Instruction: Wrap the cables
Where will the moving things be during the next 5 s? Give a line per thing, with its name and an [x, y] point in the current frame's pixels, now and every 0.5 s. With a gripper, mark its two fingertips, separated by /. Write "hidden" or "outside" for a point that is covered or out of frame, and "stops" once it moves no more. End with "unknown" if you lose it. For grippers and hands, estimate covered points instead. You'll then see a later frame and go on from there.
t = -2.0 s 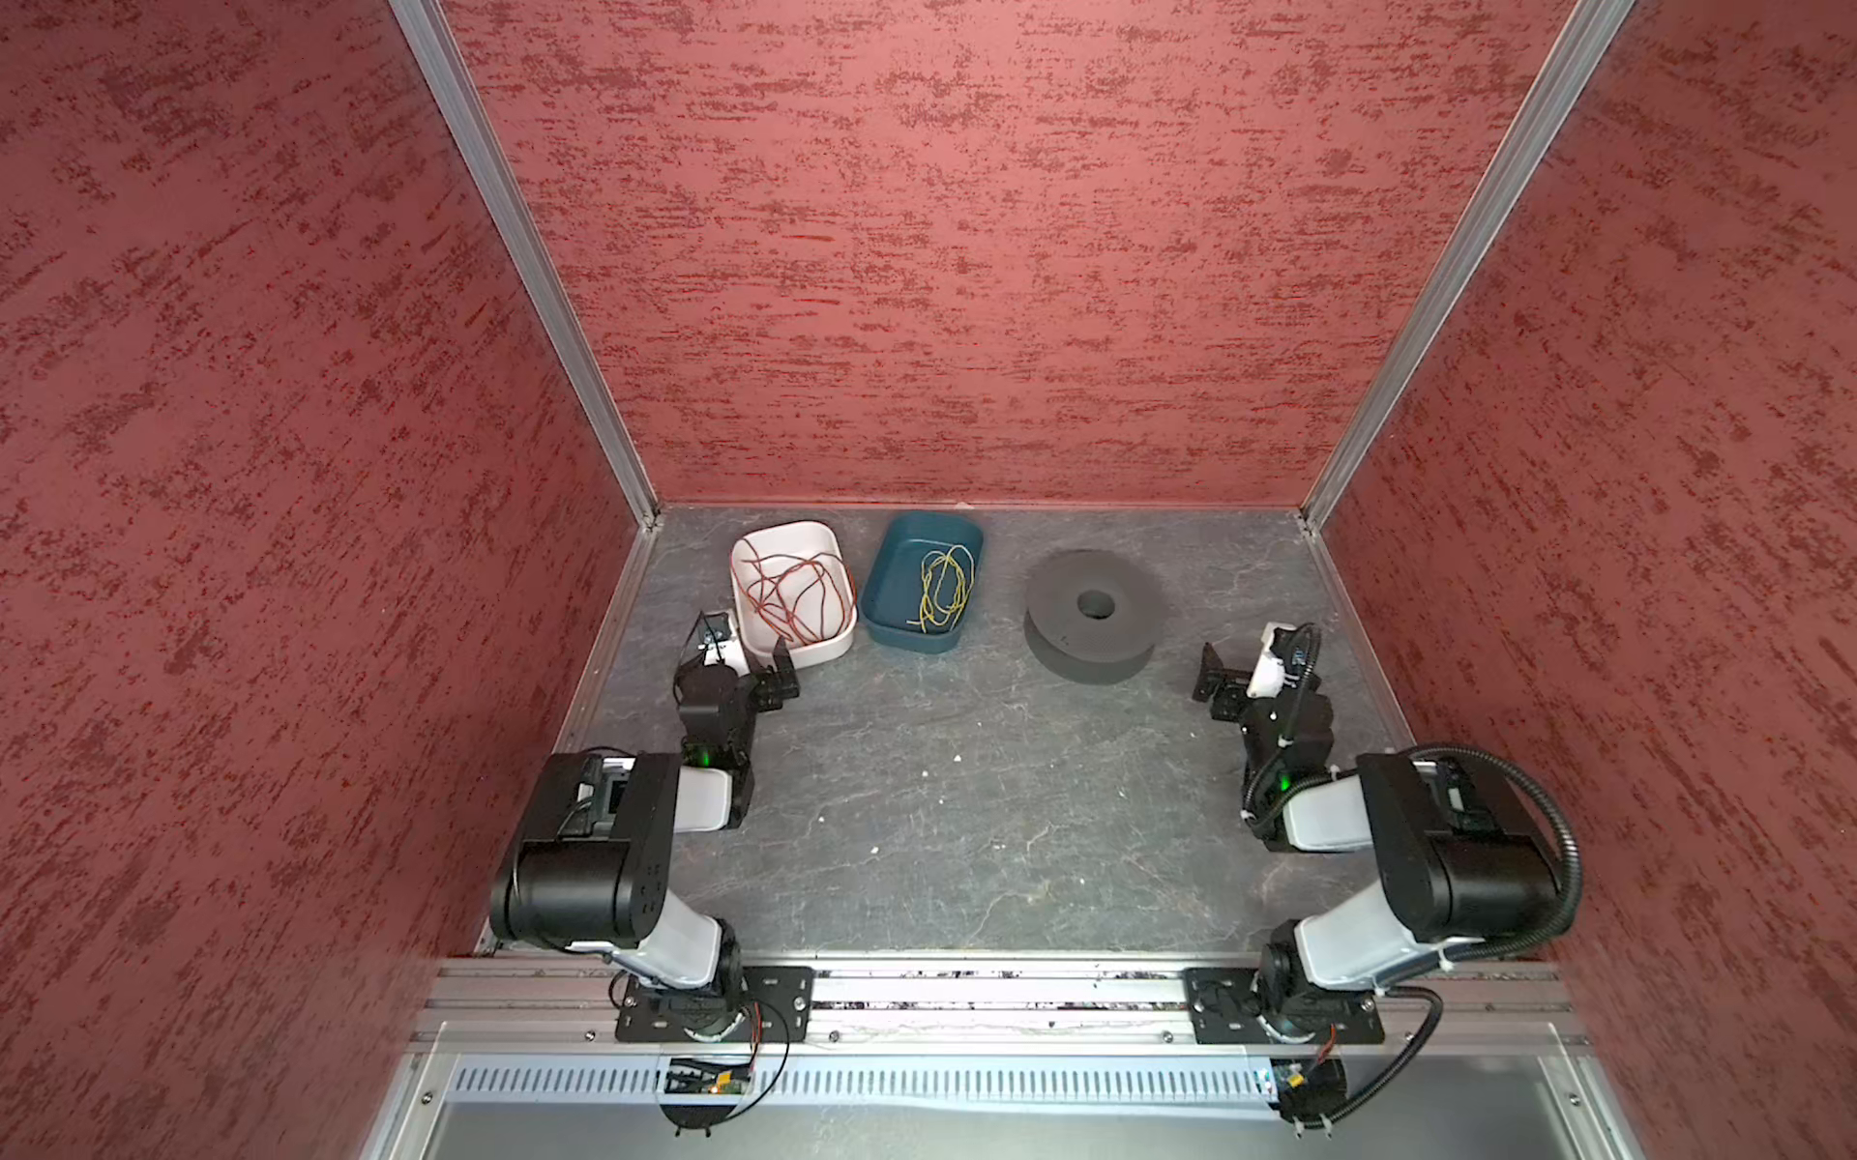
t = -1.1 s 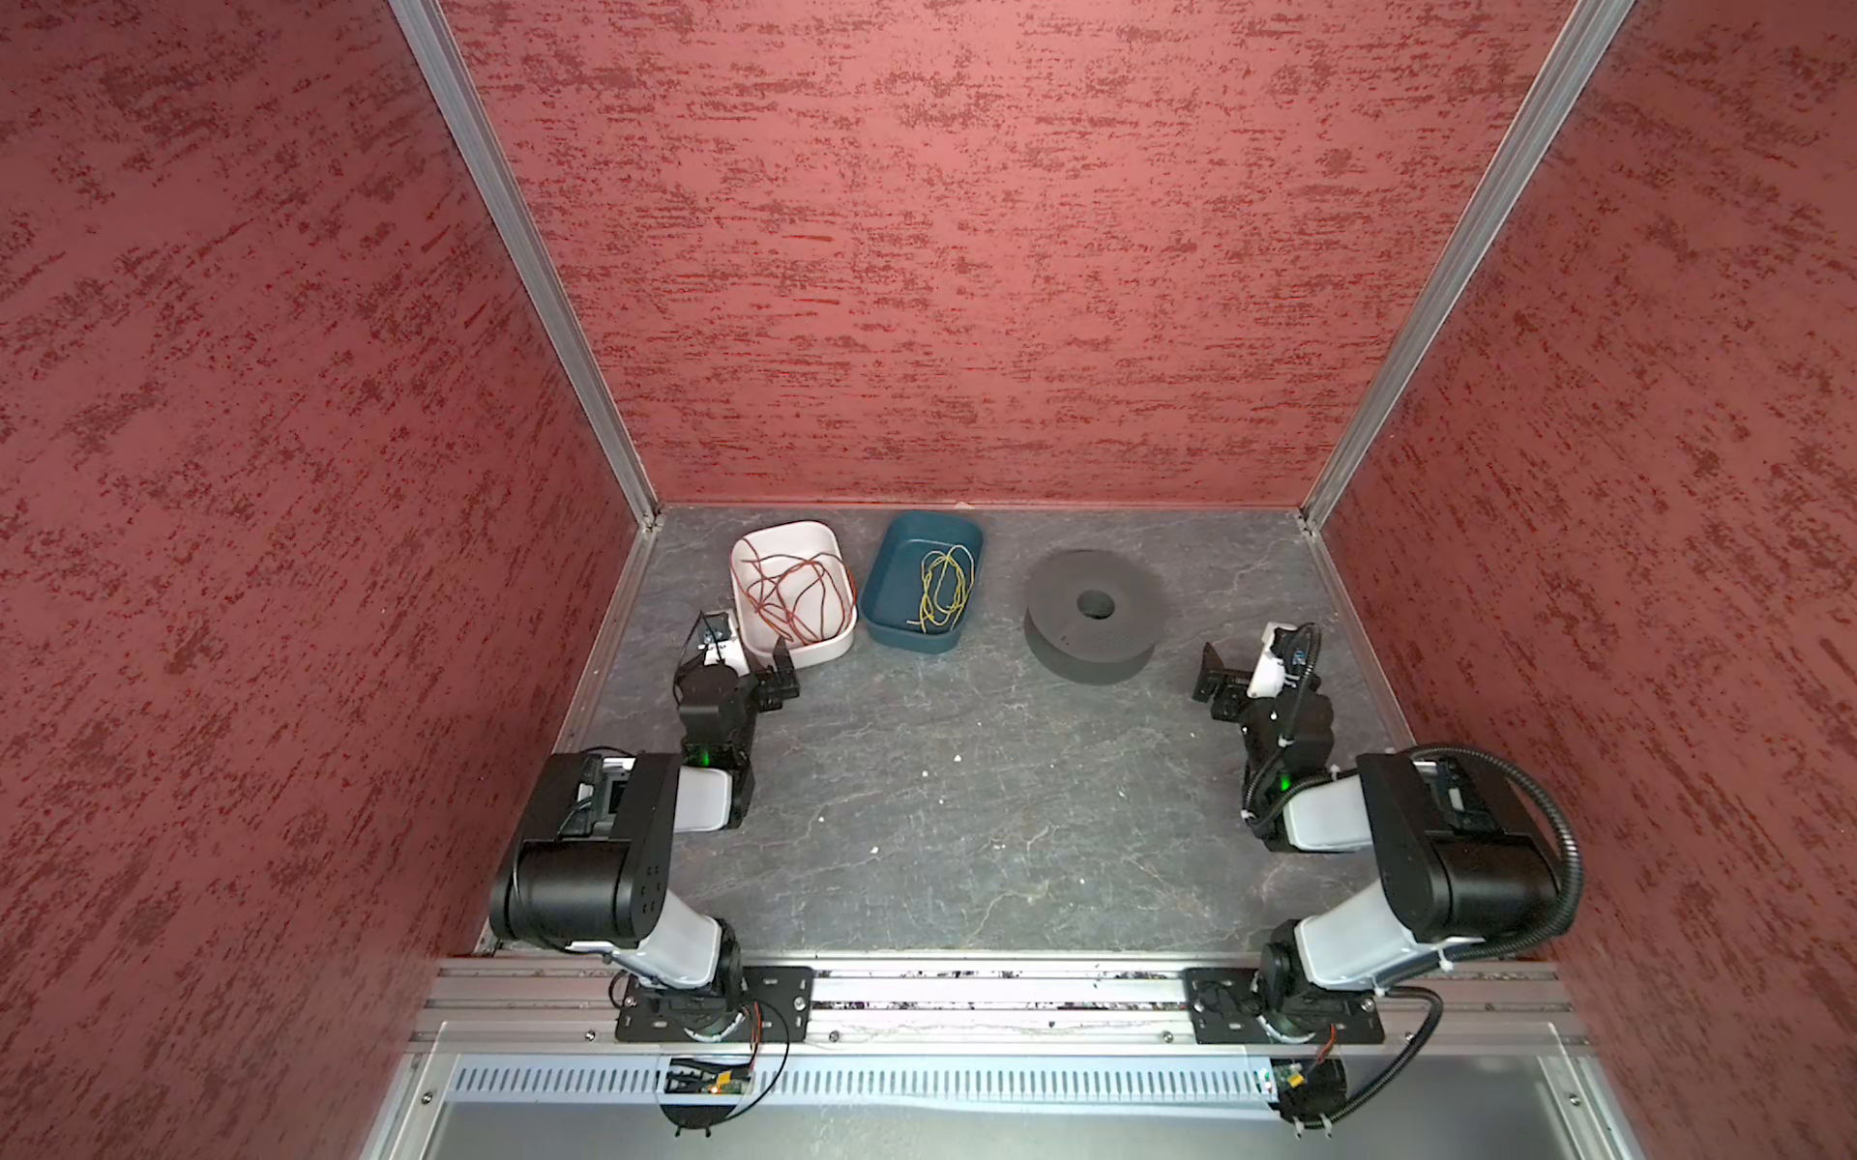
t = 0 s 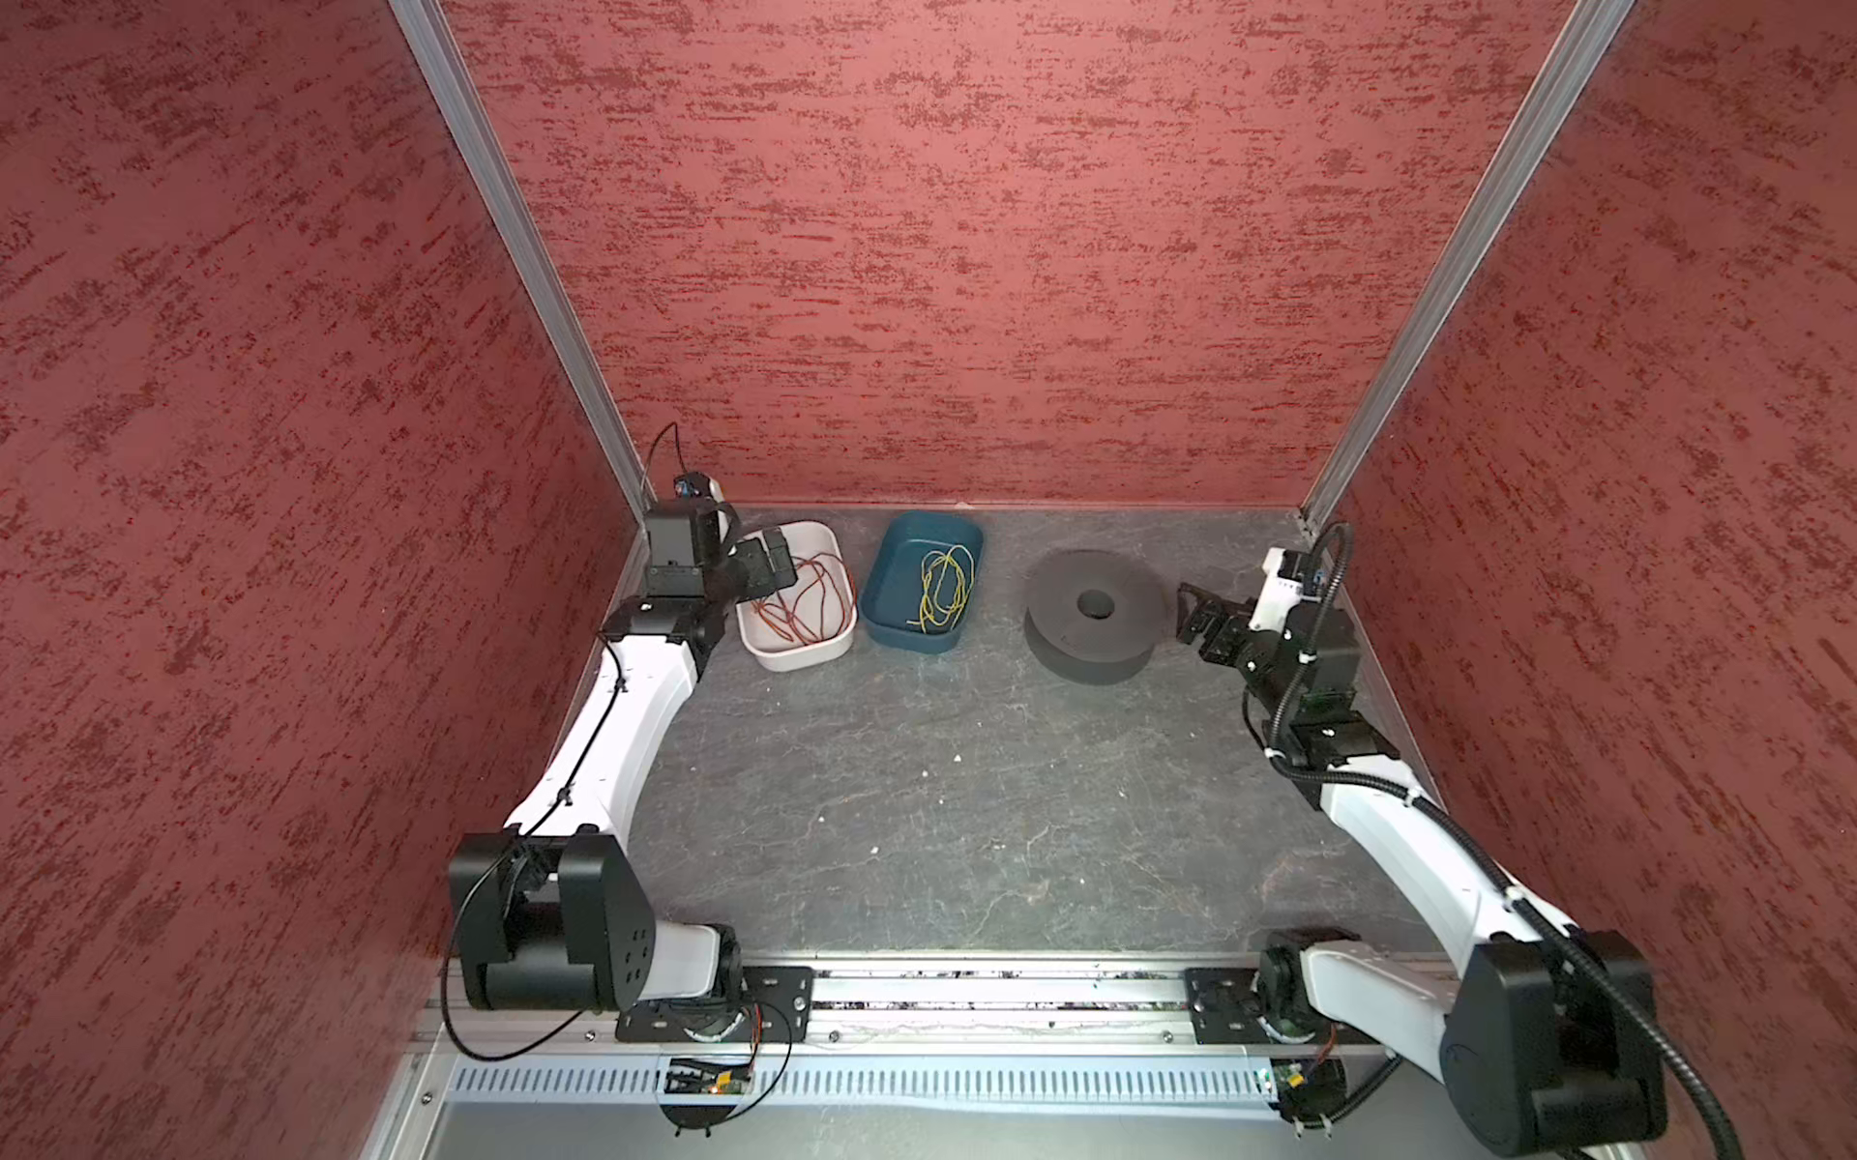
red cable: [792, 597] [792, 597] [792, 597] [792, 597] [792, 597] [796, 600] [798, 600] [800, 589] [868, 577] [908, 537] [930, 512]
robot's left gripper: [717, 563]/[786, 545] [762, 608]/[821, 578] [770, 659]/[825, 618] [764, 633]/[815, 596] [765, 605]/[814, 584] [766, 618]/[812, 601] [786, 606]/[793, 603] [788, 574]/[791, 573] [870, 546]/[873, 546] [898, 514]/[900, 514] [936, 501]/[939, 502]
robot's right gripper: [1177, 589]/[1239, 604] [1107, 629]/[1167, 639] [1059, 619]/[1118, 623] [1061, 641]/[1120, 645] [1056, 642]/[1115, 646] [1048, 649]/[1105, 653] [1055, 639]/[1113, 643] [1056, 642]/[1112, 646] [1059, 649]/[1117, 649] [1029, 651]/[1074, 646] [994, 641]/[1034, 619]

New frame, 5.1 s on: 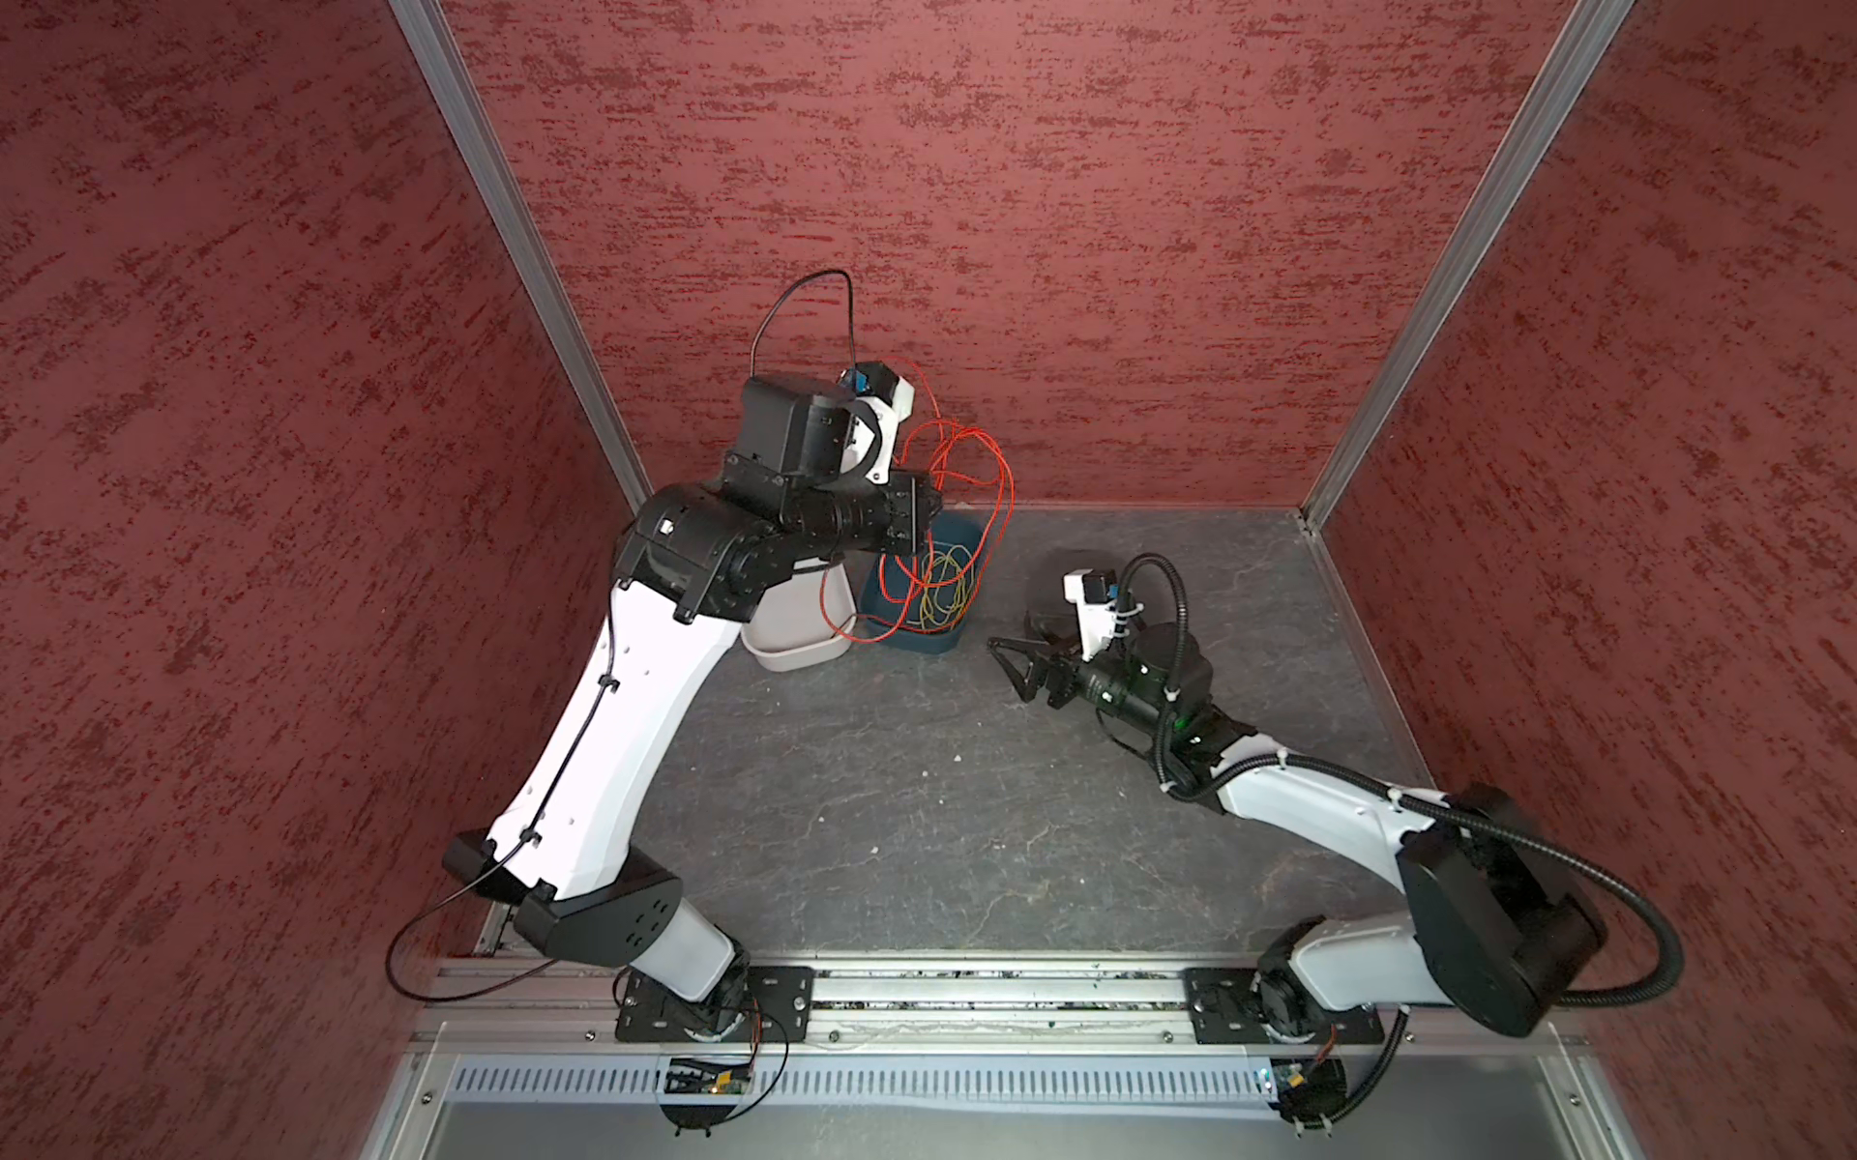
red cable: [934, 507] [932, 507] [910, 521] [913, 589] [1002, 715] [1006, 721] [1009, 722] [1037, 681] [1070, 629] [1104, 607] [1054, 635]
robot's left gripper: [937, 500]/[940, 500] [932, 500]/[936, 500] [894, 517]/[898, 517] [894, 585]/[912, 589] [855, 634]/[908, 640] [846, 684]/[897, 683] [844, 763]/[890, 763] [847, 769]/[863, 770] [793, 563]/[794, 563] [583, 516]/[585, 516] [574, 560]/[575, 560]
robot's right gripper: [987, 644]/[1027, 621] [937, 626]/[970, 607] [956, 583]/[957, 583] [1080, 566]/[1081, 566] [1143, 617]/[1144, 617] [1152, 622]/[1153, 621] [1155, 622]/[1156, 621] [1164, 621]/[1165, 621] [1276, 572]/[1277, 572] [1502, 529]/[1503, 530] [1470, 555]/[1471, 555]

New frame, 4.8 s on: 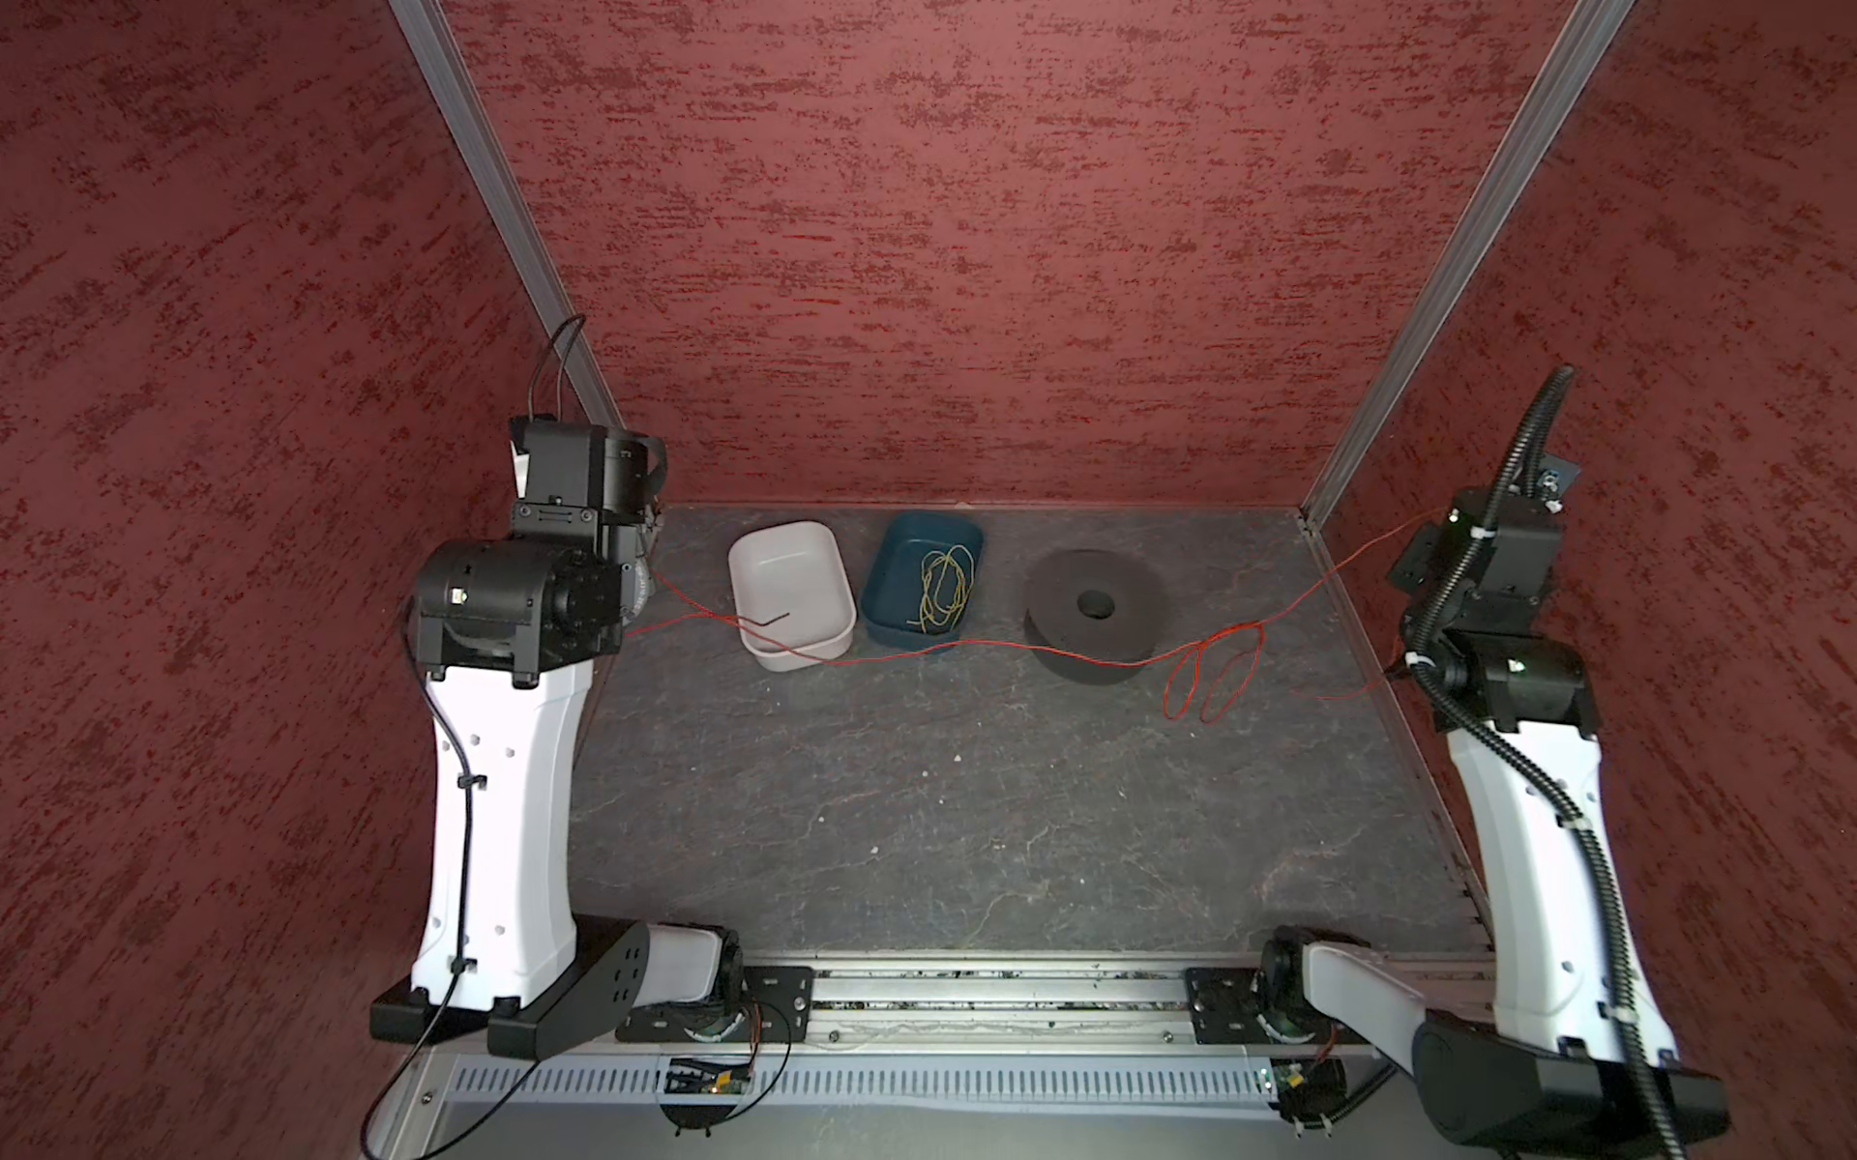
red cable: [1059, 647] [1046, 619] [1069, 676] [1079, 682] [1066, 695] [1058, 702] [1053, 706] [1048, 710] [1048, 710] [1048, 710] [1063, 710]
robot's left gripper: [562, 560]/[564, 559] [590, 567]/[592, 567] [624, 580]/[626, 580] [673, 596]/[674, 596] [707, 621]/[708, 621] [776, 677]/[777, 676] [794, 699]/[795, 699] [796, 703]/[797, 703] [796, 701]/[797, 701] [794, 701]/[795, 701] [846, 707]/[847, 707]
robot's right gripper: [1479, 546]/[1481, 547] [1455, 567]/[1456, 568] [1437, 567]/[1461, 576] [1333, 565]/[1423, 598] [1257, 592]/[1338, 612] [1169, 595]/[1226, 612] [1147, 593]/[1173, 611] [1124, 588]/[1136, 601] [1118, 598]/[1123, 610] [1118, 594]/[1118, 595] [1113, 556]/[1114, 556]

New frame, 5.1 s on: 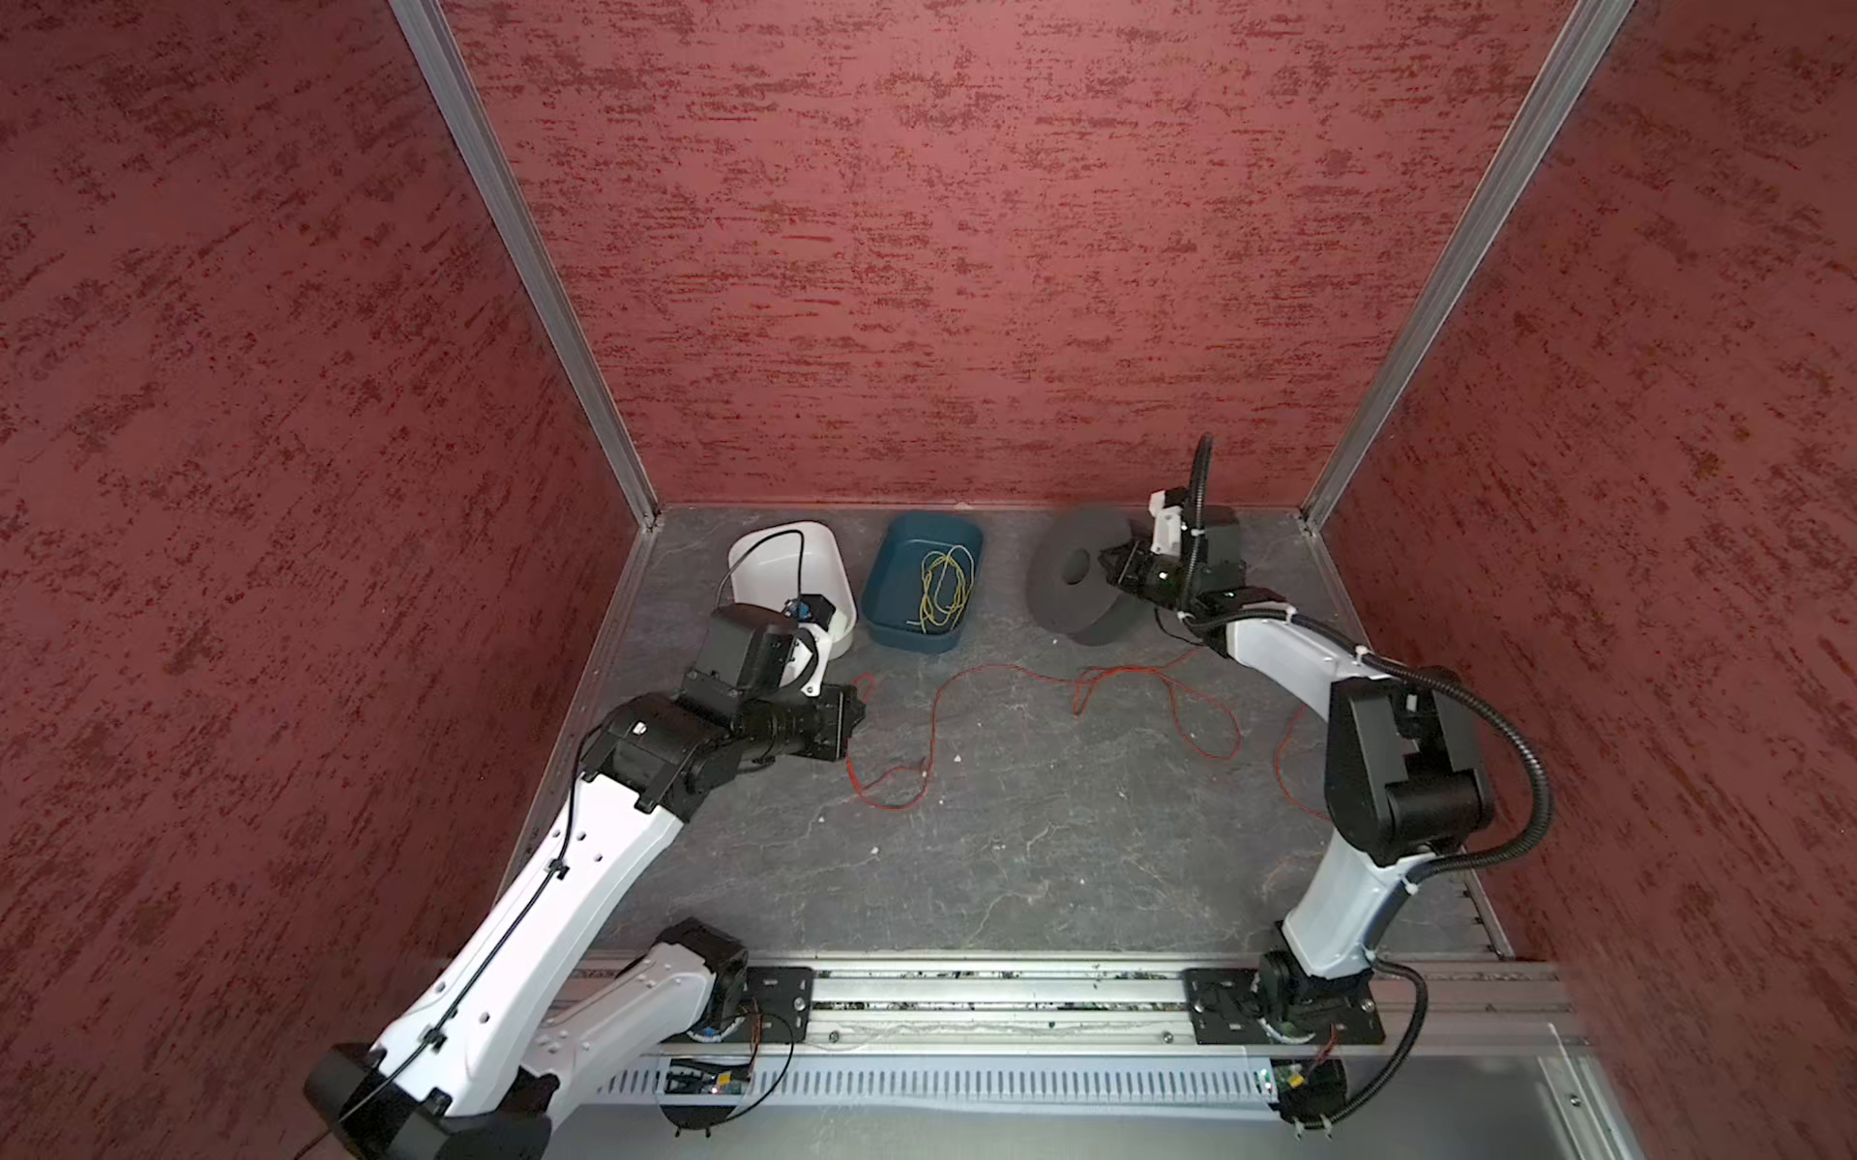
red cable: [1068, 710] [1073, 710] [1074, 710] [1074, 710] [1075, 710] [1077, 710] [1081, 704] [1087, 699] [1092, 688] [1095, 677] [1096, 667]
dark grey spool: [1091, 574] [1037, 579] [1018, 590] [1016, 596] stops
robot's left gripper: [863, 711]/[864, 711] [882, 706]/[883, 706] [881, 703]/[882, 703] [883, 708]/[883, 708] [891, 704]/[892, 704] [913, 703]/[915, 703] [929, 690]/[930, 691] [936, 685]/[937, 686] [900, 690]/[930, 702] [917, 694]/[958, 709] [964, 657]/[998, 670]
robot's right gripper: [1099, 555]/[1100, 556] [1031, 561]/[1032, 561] [1007, 577]/[1008, 577] [988, 580]/[1006, 580] [959, 587]/[1014, 582] [968, 635]/[1013, 609] [948, 728]/[972, 695] [923, 714]/[926, 710] [970, 660]/[971, 659] [999, 627]/[1000, 627] [999, 619]/[1000, 619]

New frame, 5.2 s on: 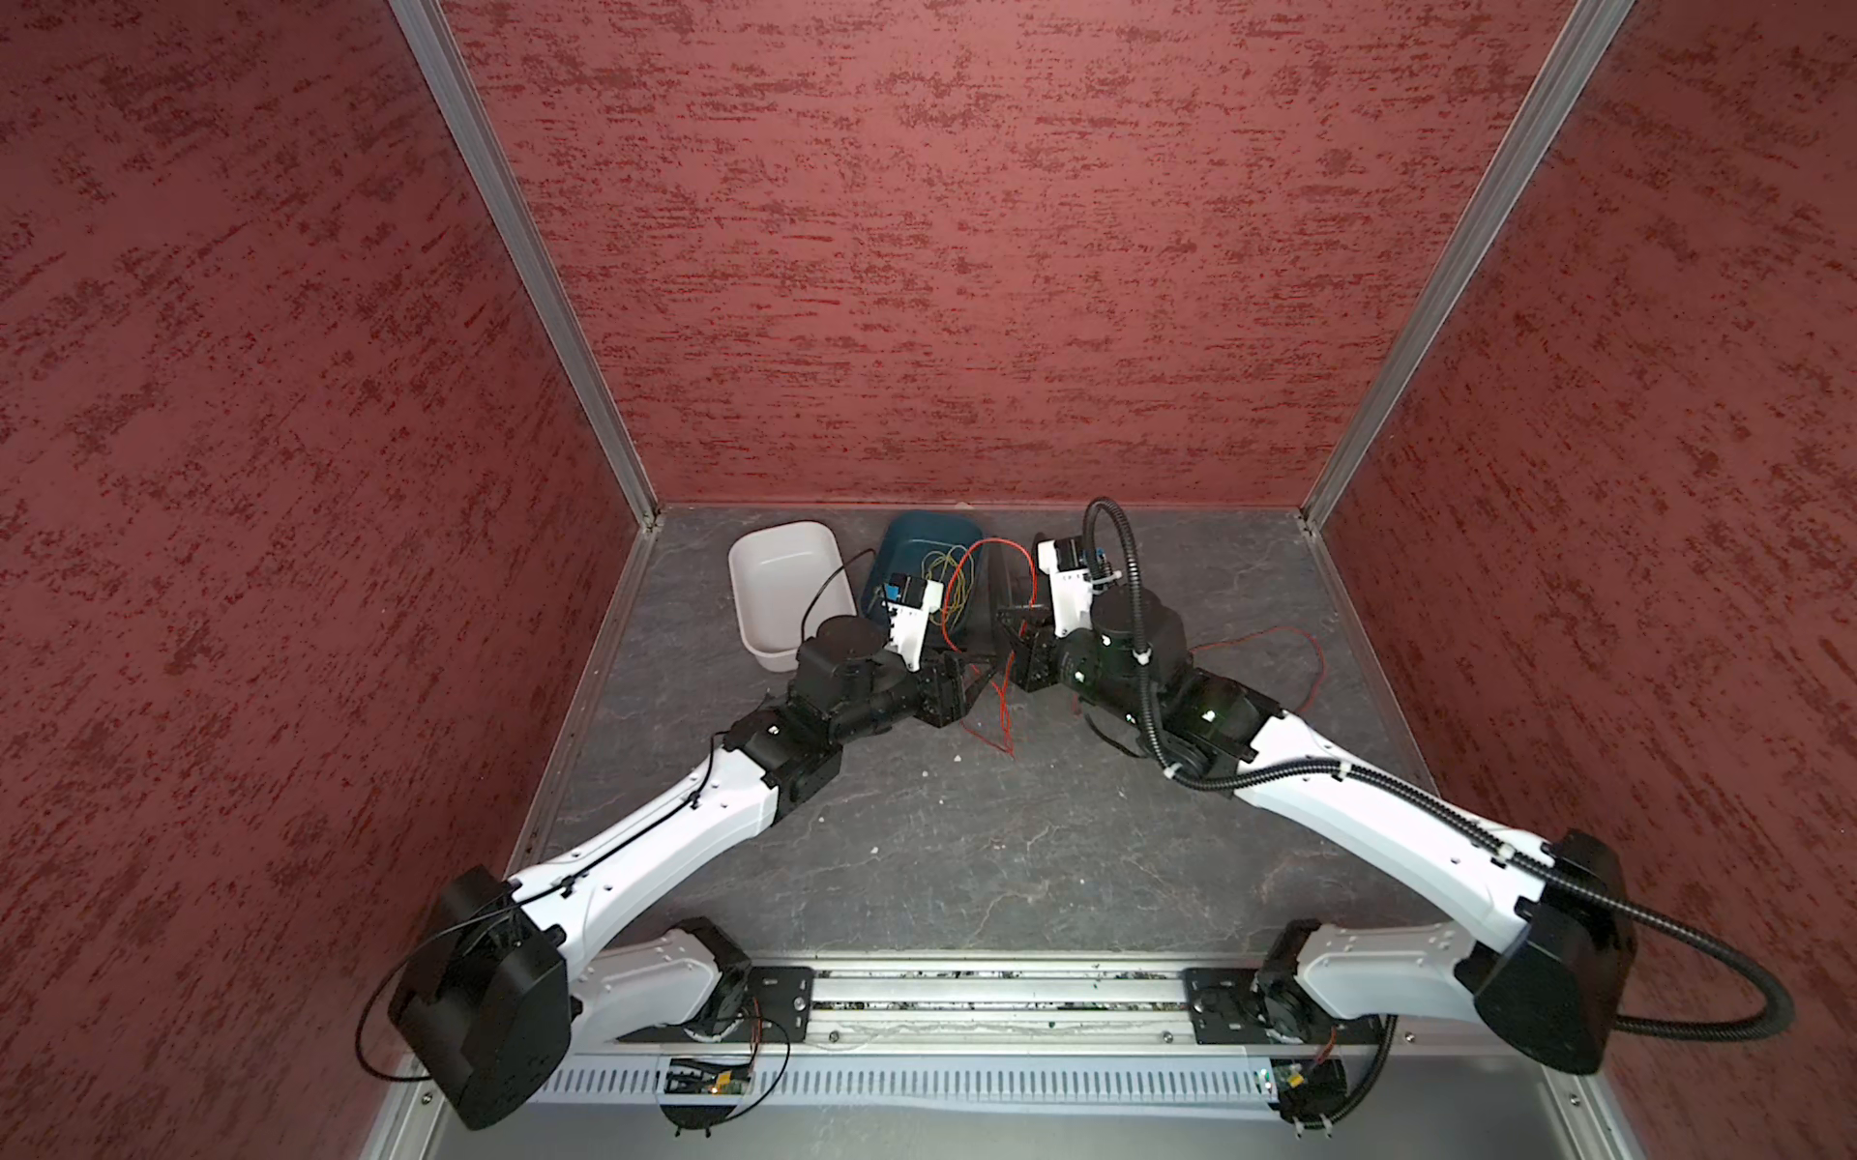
red cable: [1097, 664] [1082, 655] [1074, 676] [1085, 696] [1092, 707] stops
robot's left gripper: [969, 653]/[997, 662] [957, 630]/[958, 630] [899, 638]/[900, 639] [961, 660]/[962, 660] [983, 668]/[984, 668] [986, 673]/[987, 673] [977, 668]/[993, 678] [951, 687]/[976, 700] [959, 670]/[981, 683] [974, 671]/[976, 672] [973, 661]/[974, 662]
robot's right gripper: [998, 615]/[999, 615] [1014, 613]/[1015, 613] [1064, 630]/[1068, 629] [1044, 689]/[1095, 660] [1025, 662]/[1071, 623] [1011, 642]/[1040, 612] [1020, 652]/[1021, 651] [1039, 645]/[1040, 644] [1039, 641]/[1040, 640] [1042, 638]/[1043, 637] [1023, 660]/[1069, 628]

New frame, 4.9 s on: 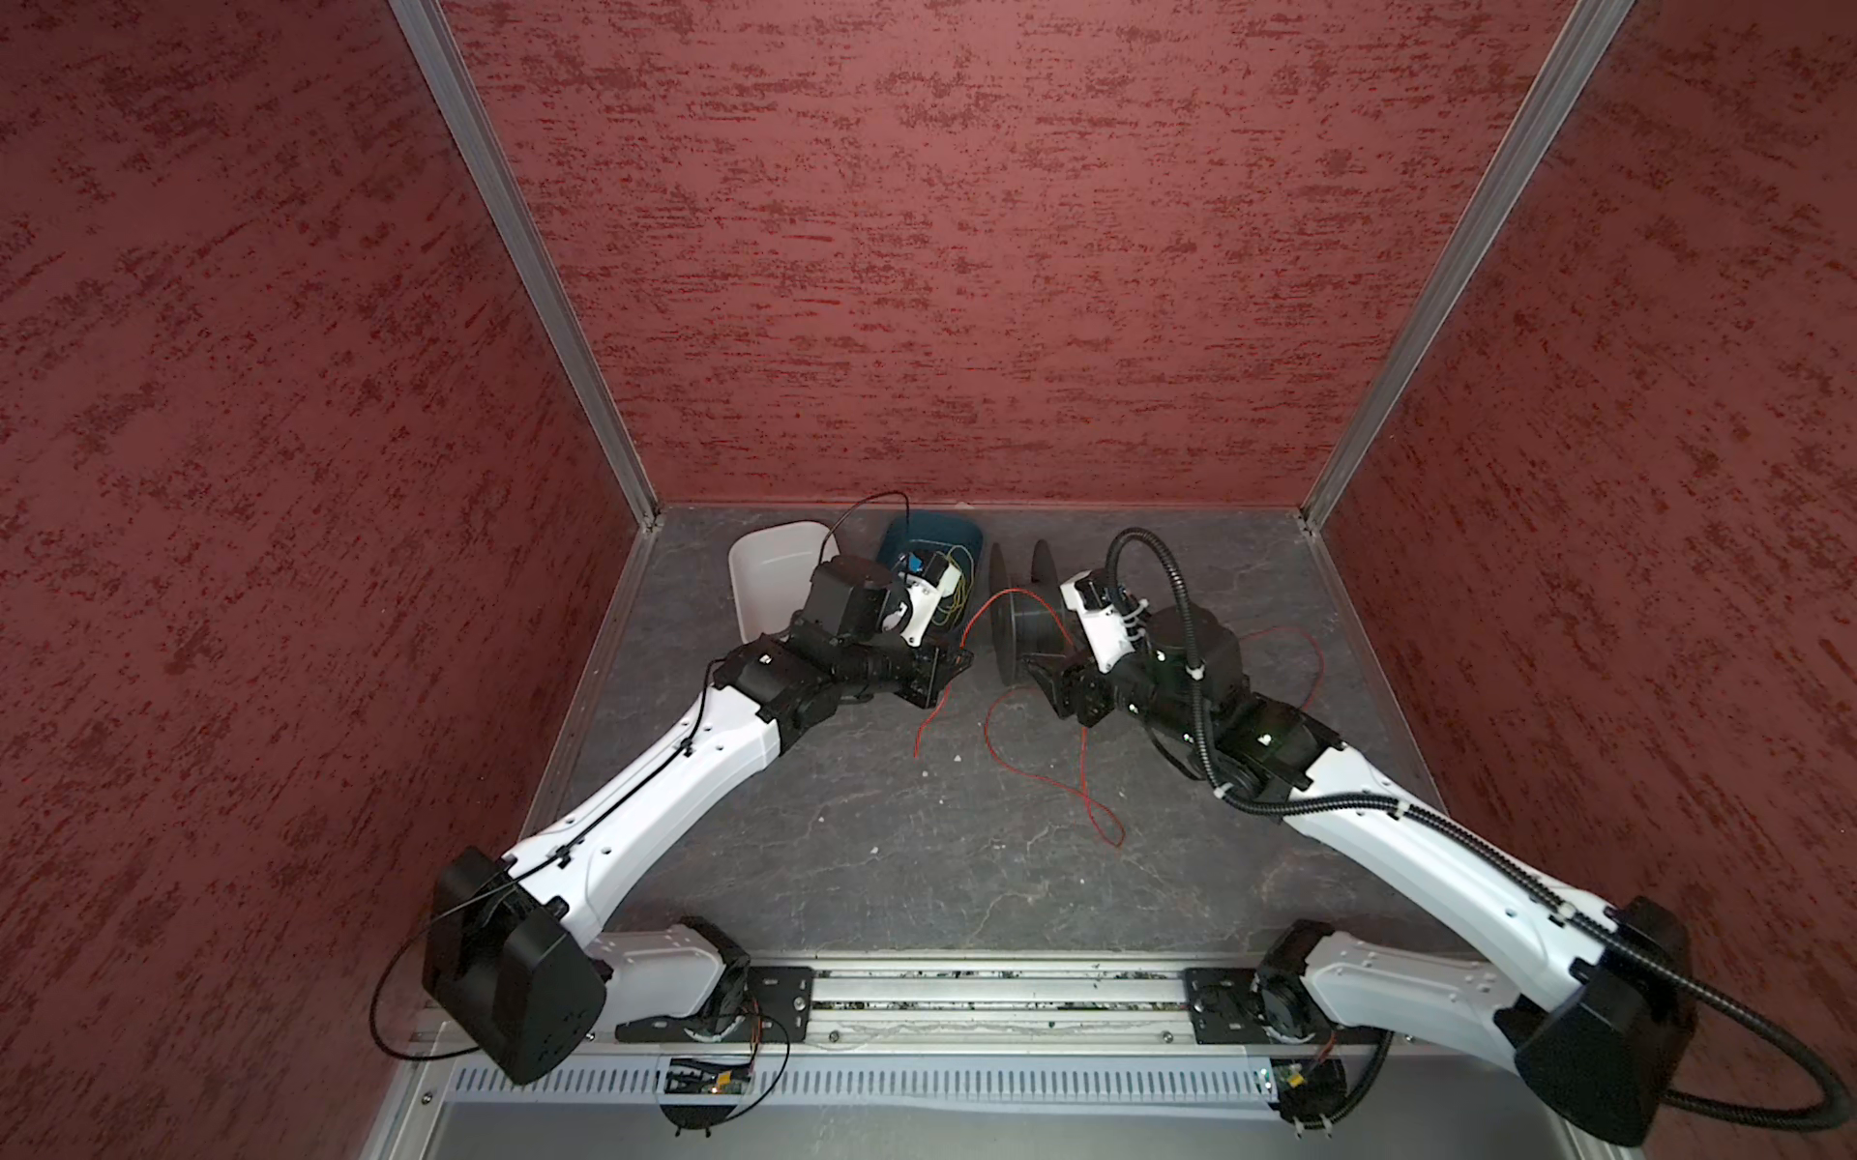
dark grey spool: [1024, 606] [1024, 606] [1024, 606] [1024, 606] [1024, 606] [1024, 606] [1024, 606] [1013, 620] [1010, 636] [951, 668] [934, 687]
robot's left gripper: [970, 660]/[971, 660] [976, 691]/[976, 691] [966, 671]/[967, 672] [979, 631]/[980, 631] [951, 616]/[999, 626] [970, 588]/[1011, 589] [998, 594]/[1027, 596] [998, 594]/[1005, 595] [992, 608]/[993, 608] [925, 644]/[926, 645] [919, 651]/[925, 653]
robot's right gripper: [1023, 660]/[1067, 630] [1022, 636]/[1070, 601] [1034, 636]/[1035, 636] [1034, 665]/[1035, 664] [1097, 648]/[1098, 647] [1135, 665]/[1137, 664] [1131, 672]/[1132, 672] [1128, 675]/[1129, 674] [1112, 683]/[1113, 682] [1059, 684]/[1060, 683] [1048, 669]/[1049, 668]

